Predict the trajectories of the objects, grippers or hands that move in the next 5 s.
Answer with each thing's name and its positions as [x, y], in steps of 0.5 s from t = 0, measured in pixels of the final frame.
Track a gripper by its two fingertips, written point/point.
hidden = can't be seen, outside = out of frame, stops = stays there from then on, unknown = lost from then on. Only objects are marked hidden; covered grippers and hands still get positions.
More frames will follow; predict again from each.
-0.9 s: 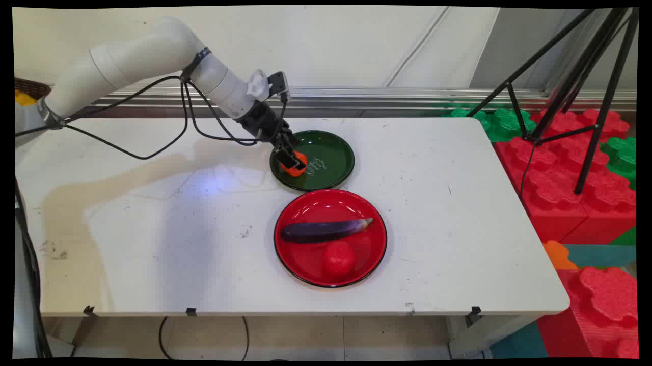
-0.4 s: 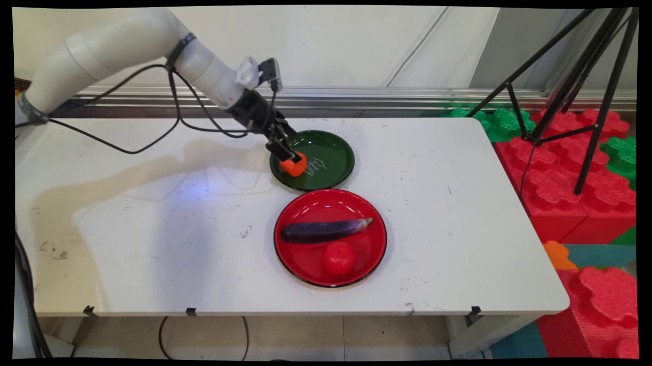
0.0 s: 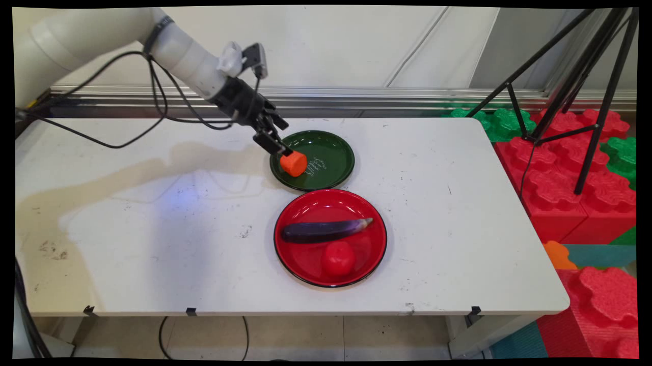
black robot gripper: [290, 153]/[286, 126] [273, 143]/[270, 115] [250, 133]/[249, 104] [244, 132]/[244, 102] [251, 141]/[253, 110] [275, 171]/[277, 138] [294, 207]/[295, 172] [299, 232]/[302, 197] [300, 248]/[303, 214] [303, 247]/[304, 221] [306, 244]/[306, 225]

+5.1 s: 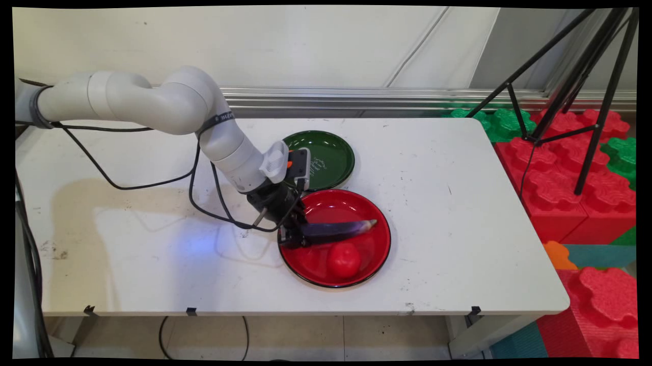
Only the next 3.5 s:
purple eggplant: [328, 232] [329, 228] [328, 213] [312, 199] [279, 197] [245, 196] [215, 196] [209, 204]
black robot gripper: [307, 244]/[307, 226] [307, 240]/[307, 222] [306, 227]/[305, 207] [287, 214]/[285, 194] [254, 212]/[254, 192] [221, 211]/[222, 190] [192, 211]/[193, 190] [187, 219]/[188, 199]

